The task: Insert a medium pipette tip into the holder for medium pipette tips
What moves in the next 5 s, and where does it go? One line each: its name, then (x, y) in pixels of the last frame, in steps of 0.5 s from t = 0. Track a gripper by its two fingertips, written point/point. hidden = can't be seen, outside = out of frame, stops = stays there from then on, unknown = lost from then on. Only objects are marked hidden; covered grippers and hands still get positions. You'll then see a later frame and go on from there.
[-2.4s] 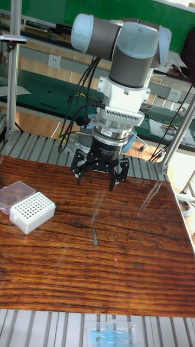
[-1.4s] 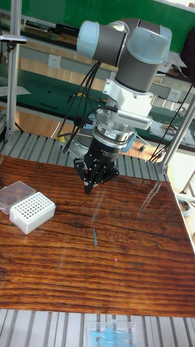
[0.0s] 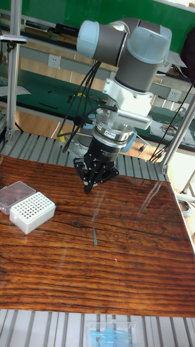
black two-finger gripper: (86, 193)/(88, 193) (88, 196)/(91, 197) (90, 199)/(93, 200) (91, 200)/(94, 200) (92, 198)/(95, 198) (94, 195)/(97, 196) (89, 194)/(92, 195) (90, 202)/(93, 203) (90, 208)/(93, 209) stops

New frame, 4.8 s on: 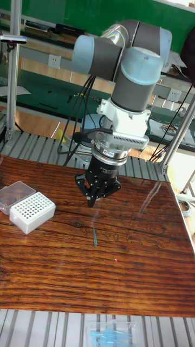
black two-finger gripper: (89, 207)/(92, 207) (91, 216)/(96, 217) (94, 224)/(100, 225) (95, 227)/(102, 228) (94, 232)/(101, 233) (95, 238)/(102, 239) (95, 242)/(102, 243) (94, 242)/(101, 243) (94, 243)/(101, 243) stops

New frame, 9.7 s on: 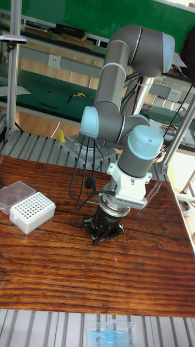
black two-finger gripper: (94, 245)/(97, 246) (95, 242)/(99, 242) (95, 241)/(102, 242) (93, 245)/(101, 246) (92, 248)/(101, 249) (91, 245)/(99, 246) (92, 243)/(100, 244) (92, 242)/(101, 243) (93, 244)/(104, 244) (93, 245)/(103, 245) (92, 245)/(101, 245)

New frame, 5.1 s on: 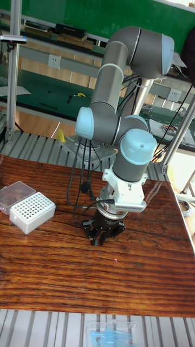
translucent blue pipette tip: (96, 237) (96, 237) (96, 237) (96, 236) (97, 231) (99, 226) (94, 223) (83, 220) (80, 221) (77, 222) (72, 222)
black two-finger gripper: (92, 245)/(101, 245) (92, 245)/(101, 245) (93, 245)/(99, 246) (94, 244)/(98, 245) (97, 239)/(101, 239) (100, 233)/(104, 233) (96, 228)/(100, 228) (87, 225)/(91, 224) (85, 225)/(89, 224) (83, 226)/(87, 225) (79, 226)/(83, 224)

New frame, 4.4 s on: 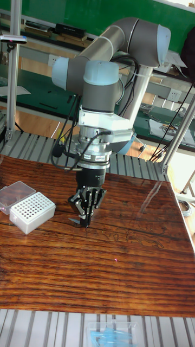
translucent blue pipette tip: (78, 222) (73, 222) (68, 221) (64, 220) (78, 225) (91, 229) (96, 232) (98, 236) (98, 240) (97, 245) (97, 245)
black two-finger gripper: (84, 227)/(88, 225) (80, 226)/(84, 225) (75, 225)/(79, 224) (72, 225)/(75, 223) (85, 229)/(88, 228) (97, 234)/(101, 232) (103, 237)/(106, 235) (106, 238)/(108, 236) (105, 237)/(108, 234) (105, 236)/(108, 233) (103, 242)/(106, 238)

